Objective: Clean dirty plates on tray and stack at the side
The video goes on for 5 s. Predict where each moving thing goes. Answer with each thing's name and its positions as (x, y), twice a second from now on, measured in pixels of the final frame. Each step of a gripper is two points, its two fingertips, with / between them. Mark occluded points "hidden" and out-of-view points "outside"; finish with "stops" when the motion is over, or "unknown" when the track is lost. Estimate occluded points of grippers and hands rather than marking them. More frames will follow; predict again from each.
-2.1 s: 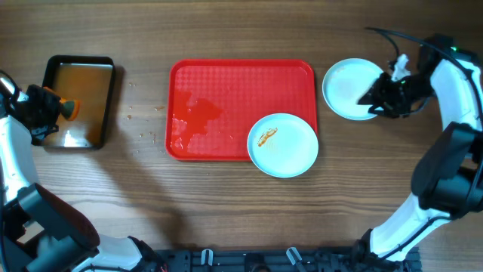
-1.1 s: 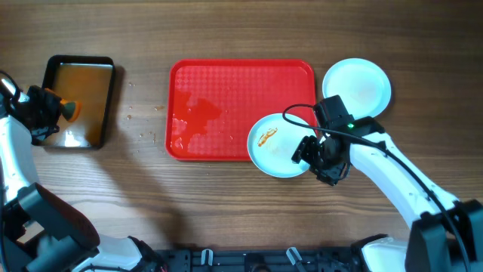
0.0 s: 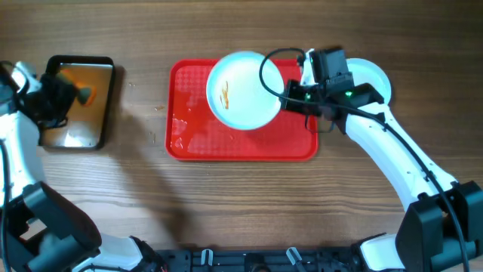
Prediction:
light blue plate: (245, 91) (243, 104) (242, 113) (245, 108) (244, 106) (242, 106) (241, 107) (241, 108) (244, 110) (246, 111) (247, 93)
orange and green sponge: (78, 88) (172, 99) (244, 108) (232, 107) (237, 104) hidden hidden (205, 107) (125, 99) (61, 93) (64, 96)
robot's left gripper: (78, 88)/(78, 88) (200, 71)/(201, 71) (248, 107)/(248, 107) (214, 103)/(214, 103) (238, 103)/(238, 103) (202, 100)/(202, 100) (231, 91)/(231, 91) (204, 102)/(204, 102) (107, 77)/(107, 77) (57, 94)/(57, 94) (58, 95)/(58, 95)
robot's right gripper: (281, 97)/(281, 97) (273, 113)/(273, 113) (275, 114)/(276, 114) (274, 117)/(274, 117) (274, 118)/(274, 118) (268, 120)/(268, 120) (272, 119)/(272, 119) (268, 117)/(268, 117) (286, 79)/(287, 79) (269, 110)/(285, 109) (290, 83)/(290, 83)

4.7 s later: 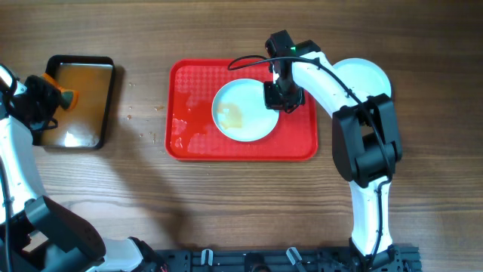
light blue plate: (245, 110) (248, 82) (226, 64) (260, 72) (307, 78) (349, 86) (357, 88) hidden (357, 88) stops
orange and green sponge: (61, 93) (66, 98) (66, 97) (66, 96) (65, 93) (63, 88) (80, 107) stops
robot's left gripper: (57, 94)/(57, 93) (63, 98)/(63, 98) (63, 97)/(63, 97) (64, 96)/(64, 96) (63, 95)/(63, 95) (60, 90)/(60, 90) (69, 109)/(80, 89) (46, 72)/(62, 43) (50, 72)/(66, 44) stops
robot's right gripper: (278, 109)/(278, 109) (274, 69)/(274, 69) (238, 48)/(238, 48) (277, 74)/(278, 74) (385, 96)/(385, 96) (356, 80)/(386, 97) (268, 90)/(298, 93) (285, 107)/(322, 106) (301, 139)/(344, 136) (303, 117)/(343, 109) (339, 141)/(378, 135)

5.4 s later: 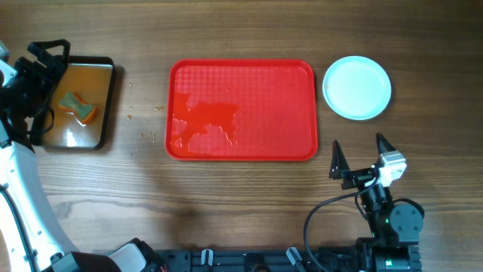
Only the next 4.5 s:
robot's left gripper: (51, 73)/(67, 44) (51, 73)/(67, 44) (50, 74)/(66, 45) (132, 110)/(166, 111) (144, 138)/(182, 154) (128, 145)/(165, 145) (119, 146)/(156, 141) stops

